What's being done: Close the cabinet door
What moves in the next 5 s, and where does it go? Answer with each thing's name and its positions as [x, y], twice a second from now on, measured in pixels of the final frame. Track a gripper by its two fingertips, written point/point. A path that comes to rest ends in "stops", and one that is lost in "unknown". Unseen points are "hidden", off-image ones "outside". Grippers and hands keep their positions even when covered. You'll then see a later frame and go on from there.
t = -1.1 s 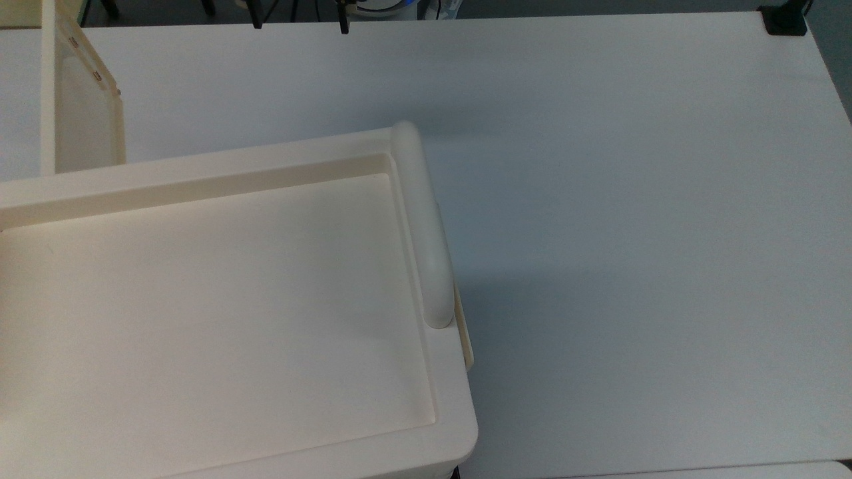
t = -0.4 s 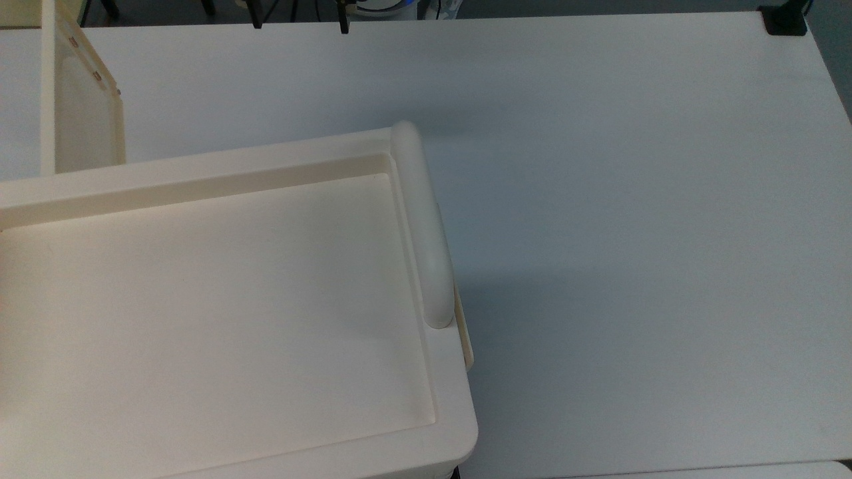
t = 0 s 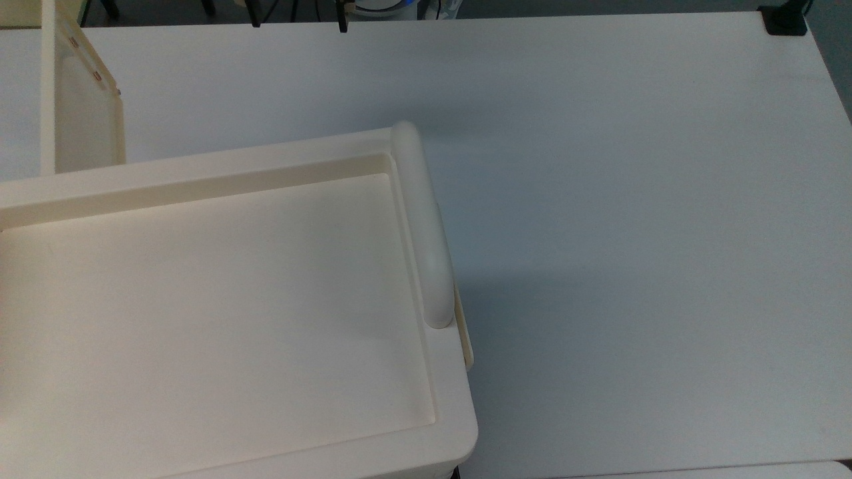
cream cabinet door: [84, 122] [84, 122] [84, 122] [84, 122] [84, 122] [84, 122] [93, 122] [131, 126] [196, 143] hidden hidden
gripper: [262, 26]/[340, 31] [246, 26]/[299, 31] outside outside outside outside [14, 96]/[14, 96] [72, 122]/[72, 122] [150, 149]/[150, 149] [174, 181]/[175, 181] [183, 244]/[184, 244]

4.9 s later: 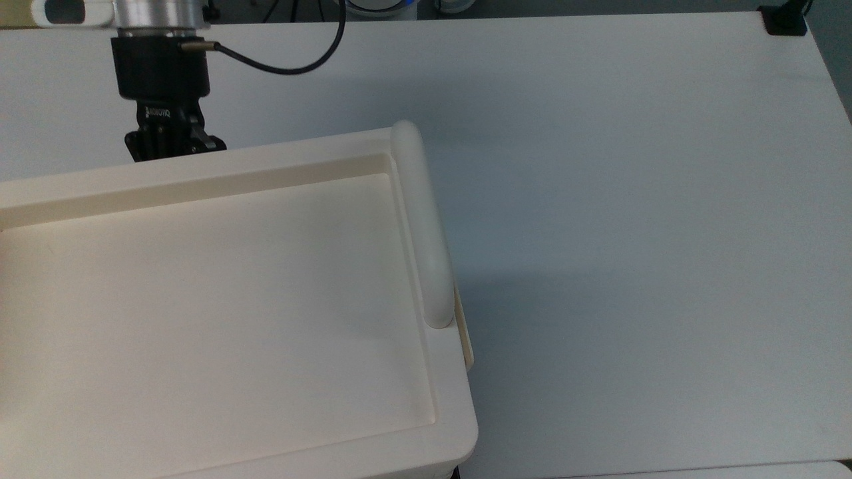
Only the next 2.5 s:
gripper: [182, 234]/[182, 235] [184, 243]/[184, 243] [202, 188]/[203, 188] [221, 75]/[223, 75] outside outside

